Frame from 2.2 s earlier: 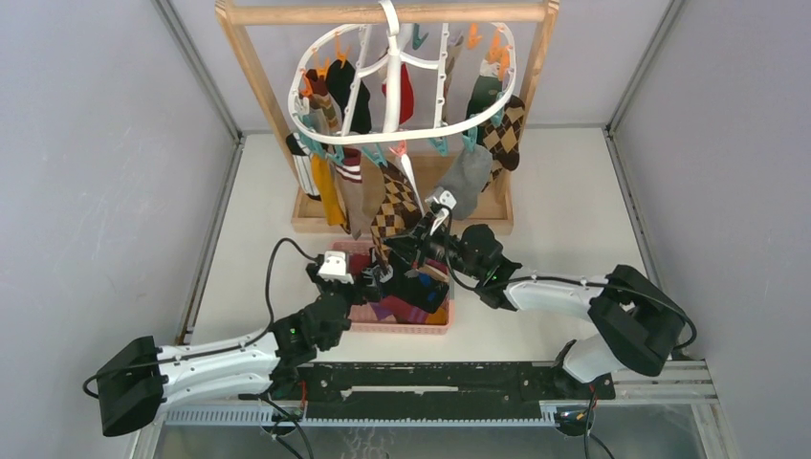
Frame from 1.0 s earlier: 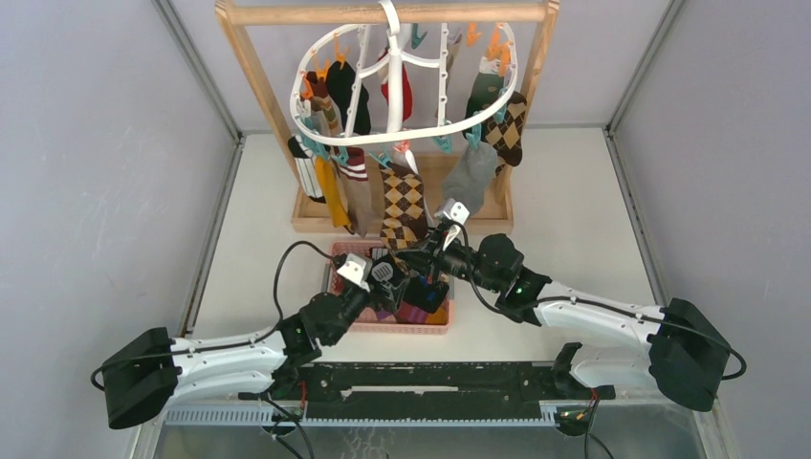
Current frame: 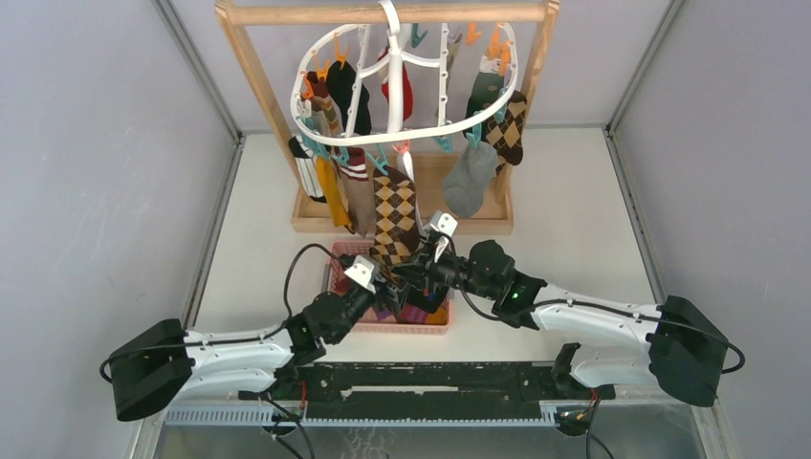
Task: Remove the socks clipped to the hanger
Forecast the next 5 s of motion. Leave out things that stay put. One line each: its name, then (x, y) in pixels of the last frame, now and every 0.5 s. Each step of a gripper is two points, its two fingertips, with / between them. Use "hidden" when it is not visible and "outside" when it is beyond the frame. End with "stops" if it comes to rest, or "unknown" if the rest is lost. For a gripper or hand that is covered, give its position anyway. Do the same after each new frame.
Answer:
brown argyle sock: (394, 219) (394, 220) (393, 220) (391, 220) (387, 219) (387, 218) (385, 218) (381, 216) (371, 212) (362, 209) (361, 207)
robot's left gripper: (381, 257)/(412, 277) (389, 260)/(408, 273) (398, 264)/(399, 265) (390, 263)/(390, 264) (386, 263)/(387, 263) (386, 262)/(387, 262) (382, 263)/(383, 263) (376, 261)/(377, 261) (361, 255)/(362, 255) (352, 249)/(353, 249) (352, 243)/(353, 243)
robot's right gripper: (390, 267)/(390, 267) (392, 267)/(392, 267) (392, 266)/(392, 266) (391, 269)/(400, 256) (406, 286)/(416, 273) (409, 290)/(420, 279) (416, 290)/(428, 280) (418, 290)/(429, 278) (406, 297)/(417, 284) (397, 313)/(407, 298) (390, 277)/(402, 259)

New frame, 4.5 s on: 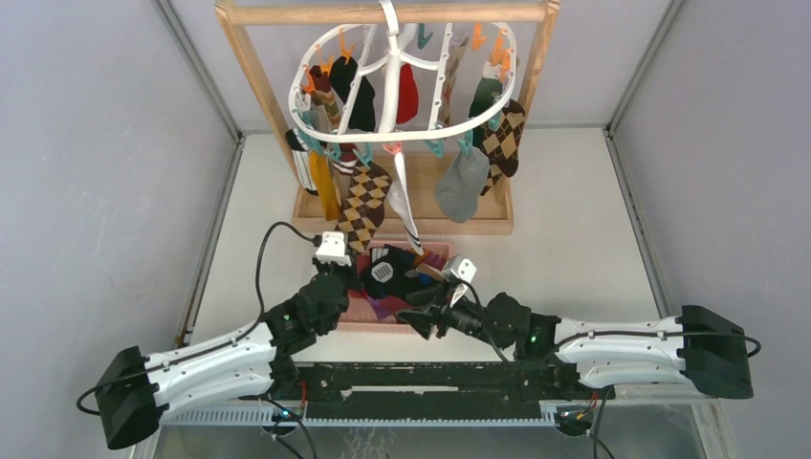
robot's right gripper: (397, 312)/(407, 296) (387, 274)/(400, 255) (343, 238)/(362, 214) (337, 200)/(362, 178) (361, 165)/(387, 146) (351, 163)/(377, 144) (347, 154)/(374, 136) (345, 155)/(372, 138) (347, 150)/(372, 135) (358, 141)/(368, 136) (360, 140)/(370, 135)

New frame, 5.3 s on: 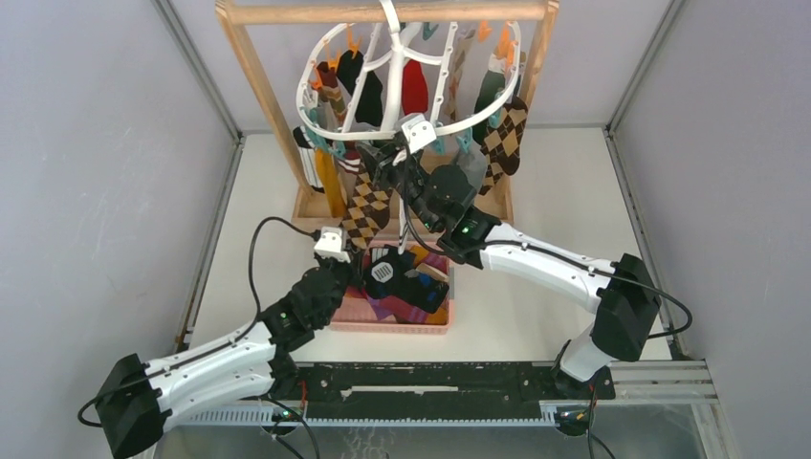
brown argyle sock: (367, 207) (390, 232) (395, 259) (389, 260) (376, 263) (359, 263) (352, 257) stops
mustard yellow sock: (332, 188) (339, 186) (350, 192) (363, 204) (370, 209) stops
robot's left gripper: (360, 247)/(361, 247) (374, 267)/(375, 267) (382, 278)/(383, 279) (380, 276)/(381, 276) (374, 264)/(375, 264) (354, 256)/(355, 256) (345, 248)/(346, 248) (347, 242)/(348, 242) (353, 267)/(373, 268) (353, 282)/(389, 287) (350, 280)/(388, 287)
robot's right gripper: (362, 141)/(371, 136) (371, 138)/(380, 134) (384, 140)/(392, 136) (409, 143)/(426, 136) (431, 216)/(449, 208) (427, 235)/(444, 227) (422, 246)/(438, 238) (422, 259)/(438, 248) (420, 268)/(436, 256) (421, 276)/(437, 264) (424, 284)/(440, 271)

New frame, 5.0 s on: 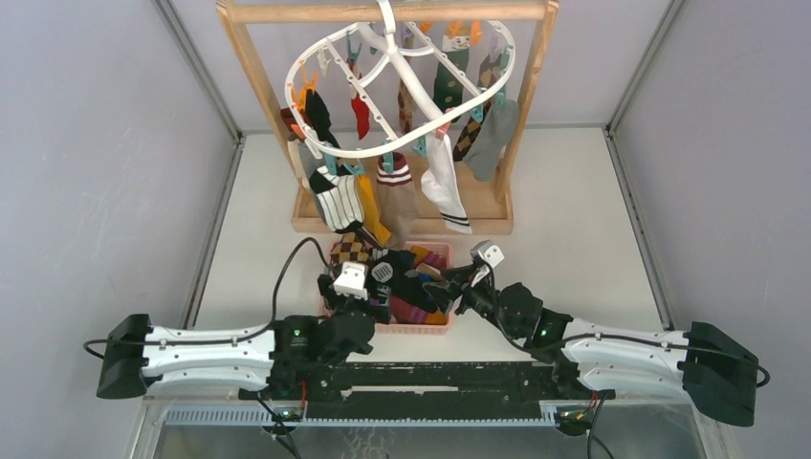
robot's left gripper: (350, 280)/(388, 288) (334, 255)/(374, 255) (357, 237)/(374, 237) (354, 237)/(367, 237) (347, 244)/(367, 244) (358, 259)/(376, 259) (358, 267)/(390, 269) (351, 260)/(387, 262) (332, 267)/(368, 266) stops
robot's right gripper: (424, 284)/(440, 271) (428, 287)/(445, 274) (425, 291)/(441, 277) (426, 287)/(442, 274) (425, 290)/(441, 276) (424, 290)/(440, 277) (424, 290)/(441, 276) (429, 285)/(445, 271) (413, 270)/(427, 256) (385, 254)/(401, 237) (379, 243)/(397, 228)

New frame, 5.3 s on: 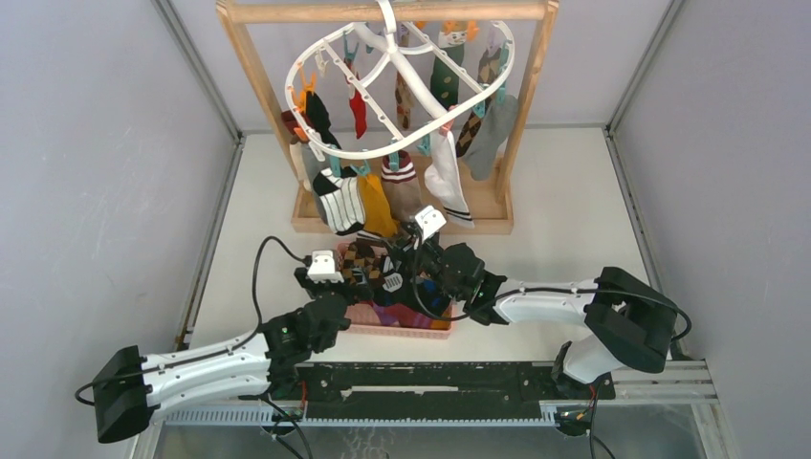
robot's left gripper: (329, 268)/(365, 266) (330, 268)/(366, 266) (330, 267)/(366, 266) (330, 266)/(365, 265) (335, 264)/(370, 266) (354, 268)/(387, 277) (355, 263)/(389, 272) (356, 257)/(390, 266) (375, 260)/(375, 260) (371, 260)/(371, 260) (367, 264)/(367, 264)
robot's right gripper: (381, 237)/(400, 223) (382, 238)/(401, 223) (375, 232)/(387, 223) (372, 236)/(373, 235) (369, 242)/(370, 241) (368, 242)/(369, 241) (367, 248)/(368, 247) (371, 247)/(372, 246) (371, 250)/(372, 249) (374, 256)/(380, 246) (399, 275)/(415, 254)

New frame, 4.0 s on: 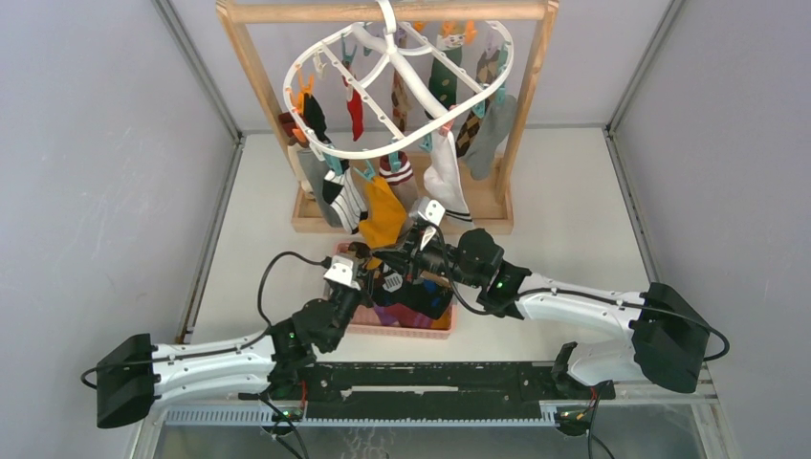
robot's left gripper: (375, 260)/(375, 260) (371, 260)/(371, 260) (367, 263)/(367, 263) (366, 251)/(366, 251) (345, 246)/(345, 246) (344, 244)/(344, 244) (348, 247)/(348, 247) (353, 248)/(353, 248) stops
robot's right gripper: (371, 250)/(372, 249) (374, 258)/(382, 245) (401, 278)/(418, 256) (417, 303)/(439, 277) (416, 307)/(438, 282) (403, 264)/(427, 236) (372, 215)/(390, 199) (347, 201)/(369, 185) (351, 192)/(375, 176) (351, 172)/(376, 157) (348, 176)/(373, 160)

